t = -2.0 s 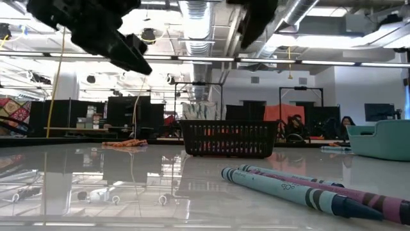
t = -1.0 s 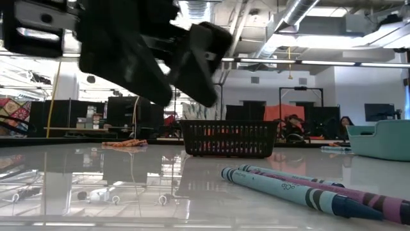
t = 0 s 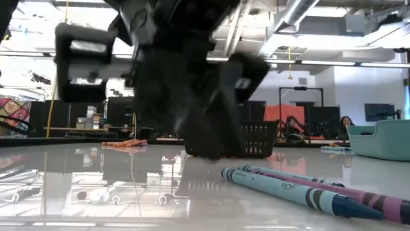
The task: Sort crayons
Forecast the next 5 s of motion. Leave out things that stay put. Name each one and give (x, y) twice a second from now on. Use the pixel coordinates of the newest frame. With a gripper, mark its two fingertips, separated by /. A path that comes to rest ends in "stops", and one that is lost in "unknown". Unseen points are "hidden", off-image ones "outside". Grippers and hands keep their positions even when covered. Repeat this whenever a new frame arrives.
blue crayon: (302, 194) (302, 194) (305, 192) (275, 189) (194, 141) (226, 85) (232, 95) (224, 122) (216, 149) (214, 155) (213, 155)
robot's left gripper: (237, 150)/(220, 154) (234, 164)/(217, 168) (221, 185)/(208, 188) (164, 205)/(163, 205) (140, 136)/(140, 136) (196, 80)/(196, 80) (209, 54)/(209, 54) (178, 114)/(171, 116) (176, 149)/(165, 154) (178, 151)/(172, 156) (171, 154)/(165, 159)
robot's right gripper: outside outside outside outside outside outside outside (294, 53)/(288, 59) (262, 144)/(262, 142) (246, 155)/(254, 152) (220, 165)/(234, 164)

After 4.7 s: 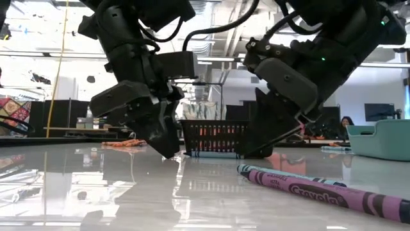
blue crayon: (214, 155) (212, 155) (212, 155) (214, 155) (219, 155) (224, 155) (257, 158) (268, 158) (271, 157) (278, 158) (303, 121)
black plastic basket: (229, 139) (217, 139) (215, 139) (217, 139) (219, 139) stops
robot's left gripper: (175, 153)/(169, 158) (163, 157)/(156, 162) (173, 153)/(167, 158) (190, 153)/(187, 156) (190, 165)/(187, 168) (187, 167)/(186, 167) (219, 129)/(219, 129) (231, 102)/(231, 102) (202, 107)/(202, 107) (184, 111)/(184, 111) (176, 114)/(169, 115)
robot's right gripper: (240, 152)/(250, 151) (202, 171)/(218, 170) (245, 164)/(255, 161) (248, 164)/(257, 161) (251, 164)/(260, 161) (266, 164)/(272, 161) (316, 95)/(315, 97) (318, 95)/(316, 97) (284, 169)/(287, 162) (296, 173)/(296, 173) (322, 105)/(322, 105)

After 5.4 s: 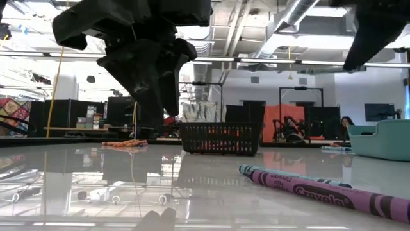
blue crayon: (332, 70) (357, 68) (376, 65) (385, 67) (391, 80) (394, 100) (395, 112) hidden hidden hidden hidden
robot's left gripper: (174, 115)/(160, 118) (196, 75)/(185, 76) (174, 55)/(166, 51) (146, 66)/(135, 62) (145, 66)/(135, 62) (145, 66)/(134, 63) (141, 66)/(127, 61) (148, 49)/(125, 36) (200, 72)/(178, 68) (230, 114)/(212, 113) (238, 119)/(220, 120)
robot's right gripper: (347, 70)/(347, 70) (378, 64)/(378, 64) (396, 62)/(396, 62) outside outside outside outside (385, 93)/(391, 94) (355, 48)/(352, 56) outside/(387, 53) outside

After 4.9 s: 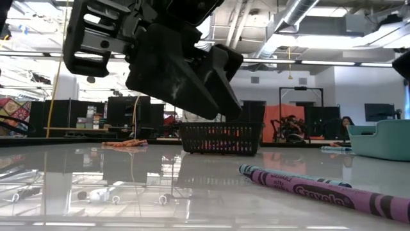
blue crayon: (295, 179) (295, 179) (295, 179) (295, 179) (300, 177) (304, 174) (303, 173) (299, 172) (290, 164) (292, 168) (290, 169)
robot's left gripper: (235, 115)/(215, 115) (248, 156)/(230, 159) (256, 164)/(238, 168) (252, 165)/(243, 168) (252, 167)/(247, 169) (254, 167)/(250, 169) (250, 171)/(247, 172) (249, 169)/(249, 169) (249, 147)/(249, 147) (249, 141)/(249, 141) (250, 141)/(250, 141)
robot's right gripper: outside outside outside outside outside/(408, 94) (329, 115)/(317, 123) (311, 145)/(302, 146) (336, 124)/(320, 125) (317, 105)/(308, 110) (283, 161)/(285, 158) (276, 195)/(279, 190)

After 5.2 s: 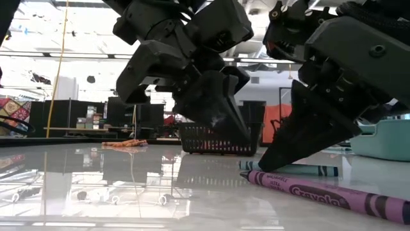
blue crayon: (288, 169) (338, 130) (365, 86) (391, 92) (398, 111) hidden hidden hidden hidden hidden hidden
purple crayon: (331, 195) (336, 194) (335, 194) (335, 194) (335, 194) (335, 194) (335, 194) (335, 194) (326, 192) (297, 184) (267, 130)
robot's left gripper: (245, 144)/(245, 144) (223, 129)/(210, 131) (230, 111)/(210, 111) (234, 97)/(208, 92) (244, 81)/(215, 76) (247, 74)/(217, 68) (263, 57)/(234, 47) (305, 118)/(277, 119) (296, 203)/(282, 211) (279, 198)/(279, 198) (260, 129)/(260, 129)
robot's right gripper: (286, 197)/(286, 196) (315, 131)/(315, 131) (350, 85)/(350, 85) (385, 94)/(385, 94) (391, 110)/(391, 110) (387, 111)/(390, 110) (373, 107)/(383, 106) (358, 71)/(363, 76) (361, 54)/(362, 62) (364, 52)/(363, 60) (379, 34)/(371, 45)

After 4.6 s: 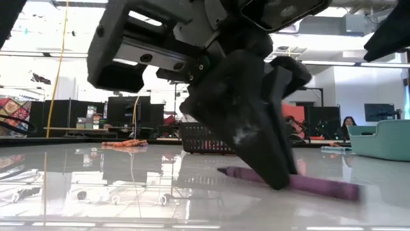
purple crayon: (290, 182) (261, 117) (240, 86) (222, 102) (222, 106) (221, 144) stops
robot's left gripper: (281, 183)/(280, 183) (259, 118)/(259, 118) (242, 87)/(242, 87) (222, 105)/(222, 105) (225, 105)/(224, 105) (223, 106)/(220, 104) (217, 57)/(213, 54) outside outside (134, 34)/(124, 31) (124, 76)/(118, 75)
robot's right gripper: (366, 49)/(364, 57) (383, 28)/(374, 41) outside/(397, 30) outside outside outside outside outside outside outside outside

